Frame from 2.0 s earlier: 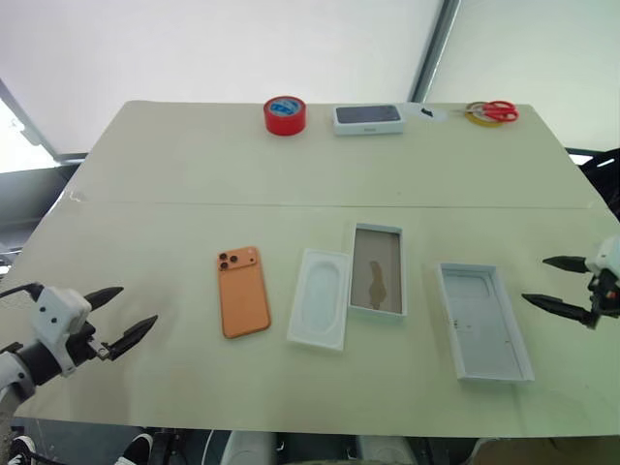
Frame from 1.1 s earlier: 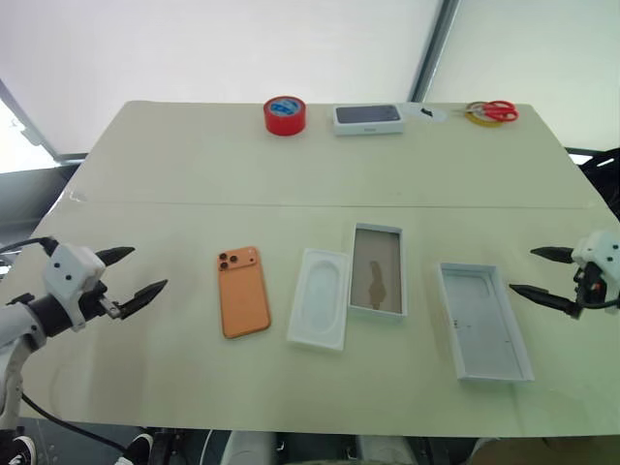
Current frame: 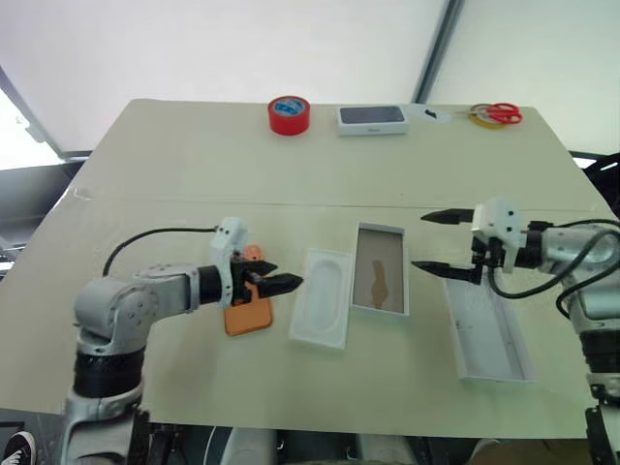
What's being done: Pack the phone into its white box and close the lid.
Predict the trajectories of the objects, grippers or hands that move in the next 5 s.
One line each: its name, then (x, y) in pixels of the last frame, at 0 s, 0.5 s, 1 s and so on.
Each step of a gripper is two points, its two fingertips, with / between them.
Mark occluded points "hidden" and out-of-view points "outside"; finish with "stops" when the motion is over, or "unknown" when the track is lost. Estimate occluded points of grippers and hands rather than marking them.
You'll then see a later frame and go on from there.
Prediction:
white moulded tray insert: (321, 298) (323, 298) (325, 297) (325, 296) (319, 262) (320, 229) (322, 213) (339, 235) (344, 244) (350, 252) (349, 254)
white box base with brown interior: (380, 272) (381, 272) (384, 273) (385, 273) (385, 273) (365, 264) (352, 257) stops
left gripper: (278, 266)/(303, 280) (308, 279)/(318, 282) (312, 287)/(320, 284) (306, 291)/(310, 288) (298, 255)/(301, 253) (296, 230)/(299, 227) (299, 215)/(302, 213) (316, 235)/(319, 233) (322, 239)/(326, 237) (329, 242)/(333, 241) (252, 245)/(276, 254)
right gripper: (420, 218)/(411, 263) (411, 230)/(405, 275) (410, 229)/(402, 274) (406, 228)/(399, 274) (374, 285)/(379, 332) (358, 304)/(357, 310) (342, 291)/(342, 302) (394, 258)/(391, 289) (390, 247)/(385, 277) (386, 236)/(379, 266) (352, 238)/(350, 243)

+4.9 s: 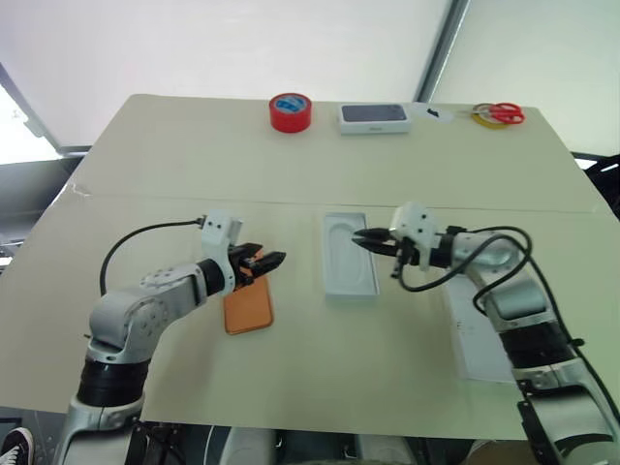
orange phone: (247, 290) (242, 291) (242, 291) (242, 291) (244, 290) (253, 286) (252, 284) (255, 279) (257, 272) (265, 266) (266, 265)
left gripper: (263, 246)/(286, 254) (209, 239)/(235, 255) (207, 253)/(229, 261) (206, 278)/(211, 275) (228, 286)/(232, 281) (247, 281)/(256, 272) (260, 283)/(268, 277) (256, 284)/(259, 281) (258, 277)/(261, 275) (265, 273)/(268, 270) (266, 272)/(269, 269)
right gripper: (354, 232)/(352, 239) (345, 258)/(345, 260) (344, 260)/(344, 262) (295, 234)/(295, 236) (274, 274)/(274, 277) (276, 275)/(276, 278) (275, 276)/(275, 279) (283, 274)/(284, 281) (319, 265)/(323, 292) (340, 284)/(343, 302) (345, 287)/(345, 300)

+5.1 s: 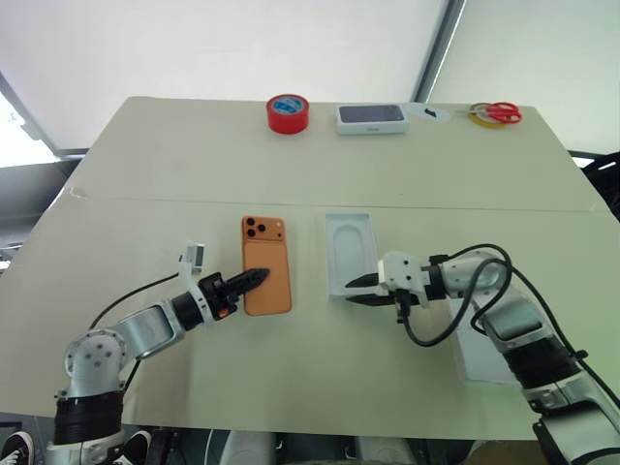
white moulded tray insert: (351, 255) (349, 255) (333, 252) (329, 254) (330, 255) (330, 255) (330, 255) (346, 259) (387, 271) (401, 278) (401, 278)
white box base with brown interior: (351, 258) (349, 258) (333, 255) (329, 257) (330, 258) (330, 259) (330, 259) (346, 263) (387, 275) (402, 282) (402, 282)
orange phone: (266, 265) (267, 264) (281, 230) (305, 237) (326, 250) (333, 253) (330, 254) (345, 259) (386, 271) (400, 278) (400, 278)
white box lid with orange phone picture: (484, 325) (484, 325) (484, 325) (487, 325) (487, 325) (487, 325) (487, 325) (491, 327) (501, 333) (501, 333) (521, 340)
left gripper: (266, 272)/(269, 269) (268, 270)/(271, 267) (282, 237)/(285, 234) (306, 244)/(309, 241) (327, 252)/(331, 249) (320, 248)/(325, 243) (293, 244)/(297, 240) (307, 256)/(310, 254) (355, 276)/(357, 275) (368, 281)/(371, 280) (333, 267)/(337, 266)
right gripper: (345, 286)/(345, 298) (348, 292)/(348, 297) (327, 289)/(327, 295) (330, 272)/(327, 313) (368, 244)/(361, 284) (371, 242)/(366, 271) (366, 250)/(364, 262) (377, 259)/(377, 263) (412, 271)/(413, 276) (428, 279)/(428, 284) (455, 290)/(455, 293)

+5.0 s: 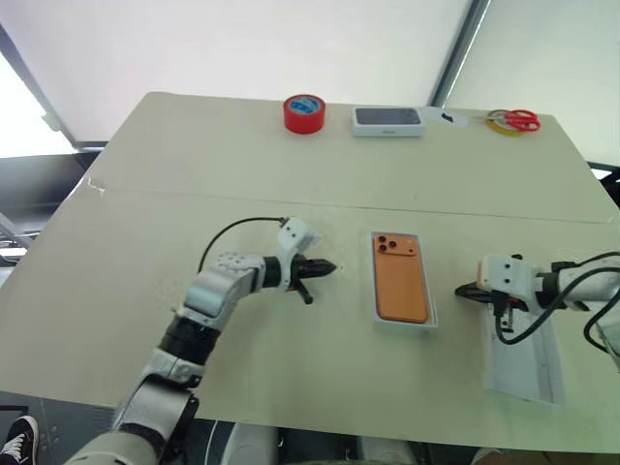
white moulded tray insert: (401, 278) (396, 277) (395, 277) (393, 277) (391, 277) (389, 277) (386, 276) (388, 276) (388, 276) (388, 276) hidden
white box base with brown interior: (402, 282) (396, 281) (395, 281) (393, 280) (391, 280) (389, 280) (386, 279) (389, 280) stops
orange phone: (400, 278) (395, 276) (394, 276) (392, 276) (390, 276) (388, 276) (385, 275) (388, 275) (388, 275) (388, 275) hidden
white box lid with orange phone picture: (521, 340) (523, 339) (522, 339) (519, 338) (517, 337) (480, 283) (432, 204) (325, 232) (332, 264) (373, 270) (382, 271)
left gripper: (333, 267)/(337, 266) (289, 252)/(297, 275) (276, 242)/(287, 287) (277, 247)/(286, 295) (278, 252)/(286, 303) (282, 254)/(288, 289) (287, 254)/(290, 261) (294, 243)/(295, 245) (313, 254)/(315, 256) (350, 247)/(352, 249) (353, 253)/(355, 255)
right gripper: (455, 290)/(455, 293) (469, 277)/(456, 294) (486, 274)/(460, 297) (480, 298)/(463, 310) (474, 322)/(466, 322) (449, 285)/(446, 279) (411, 208)/(407, 203) (317, 231)/(315, 229) (323, 253)/(321, 251) (396, 234)/(393, 232) (405, 240)/(403, 237)

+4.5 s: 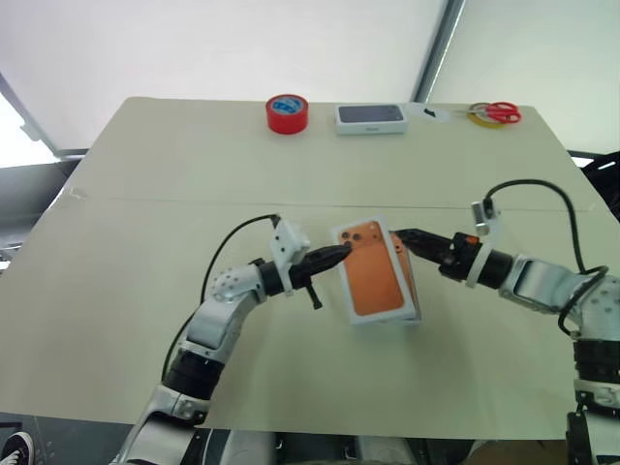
white box lid with orange phone picture: (373, 270) (382, 271) (391, 271) (397, 271) stops
left gripper: (350, 247)/(352, 249) (353, 253)/(355, 255) (357, 258)/(359, 260) (359, 259)/(361, 261) (359, 256)/(361, 258) (362, 254)/(364, 256) (363, 256)/(365, 258) (363, 261)/(365, 263) (363, 266)/(365, 268) (359, 268)/(361, 270) (368, 251)/(370, 253)
right gripper: (396, 234)/(393, 232) (405, 240)/(403, 237) (414, 245)/(412, 243) (420, 251)/(418, 249) (424, 261)/(422, 259) (423, 283)/(421, 281) (426, 277)/(425, 275) (428, 269)/(427, 267) (429, 270)/(428, 268) (429, 266)/(428, 264) (425, 257)/(424, 255)

